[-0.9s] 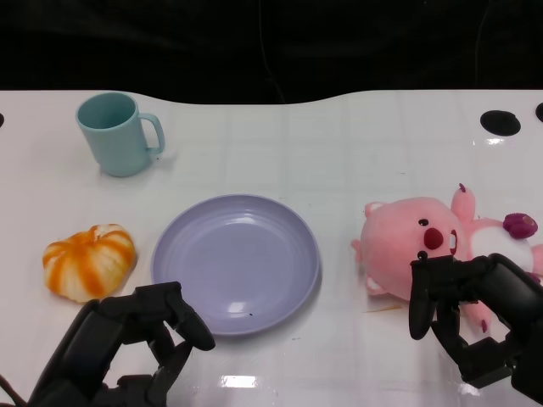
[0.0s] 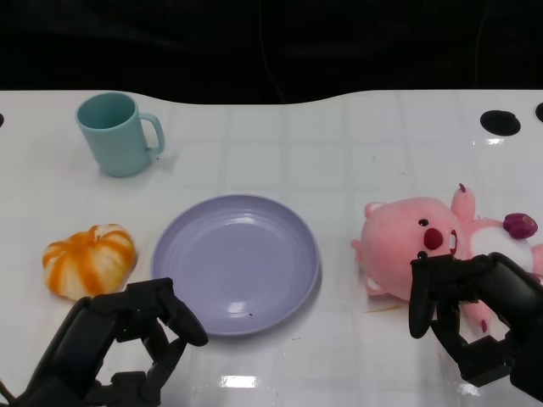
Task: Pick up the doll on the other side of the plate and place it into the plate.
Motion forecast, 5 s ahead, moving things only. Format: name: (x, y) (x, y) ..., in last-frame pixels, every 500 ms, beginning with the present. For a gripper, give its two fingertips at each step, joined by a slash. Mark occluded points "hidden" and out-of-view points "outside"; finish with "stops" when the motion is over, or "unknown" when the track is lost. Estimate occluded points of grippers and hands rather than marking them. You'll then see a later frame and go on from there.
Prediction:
pink plush doll: (450, 251) (450, 251) (450, 251) (450, 251) (450, 250) (448, 244) (444, 237) (438, 237) (427, 232) (406, 213) (351, 207)
left gripper: (182, 339)/(203, 342) (181, 338)/(202, 341) (181, 339)/(201, 342) (184, 335)/(205, 338) (186, 335)/(207, 338) (188, 336)/(209, 340) (190, 339)/(212, 342) (192, 338)/(213, 341) (193, 337)/(214, 341) (193, 338)/(214, 342) (196, 339)/(218, 344)
right gripper: (434, 322)/(417, 336) (414, 306)/(381, 282) (427, 301)/(402, 200) (441, 293)/(423, 184) (433, 280)/(410, 192) (421, 254)/(400, 192) (410, 222)/(393, 182) (405, 229)/(386, 191) (394, 247)/(378, 191) (378, 240)/(362, 172) (329, 226)/(306, 166)

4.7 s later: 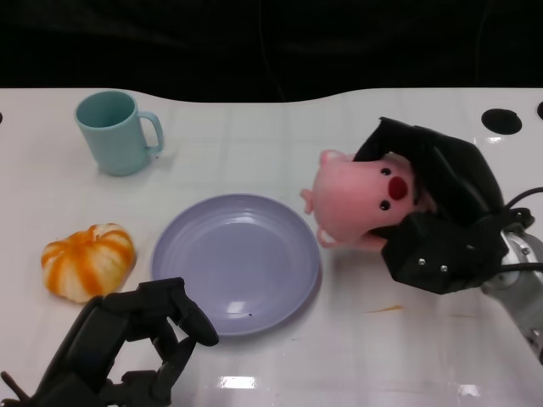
pink plush doll: (395, 203) (321, 210) (258, 219) (239, 233) stops
left gripper: (193, 338)/(214, 343) (198, 340)/(221, 344) (203, 341)/(227, 346) (206, 339)/(230, 345) (206, 339)/(230, 345) (205, 340)/(229, 346) (205, 338)/(229, 343) (205, 336)/(228, 341) (202, 335)/(224, 340) (195, 338)/(217, 343) (188, 342)/(210, 346)
right gripper: (370, 231)/(354, 161) (303, 222)/(275, 170) (245, 219)/(204, 179) (223, 240)/(172, 182) (202, 252)/(163, 152) (237, 257)/(194, 159) (301, 275)/(267, 215) (365, 293)/(340, 271) (411, 318)/(390, 321) (421, 339)/(399, 345) (417, 337)/(395, 345)

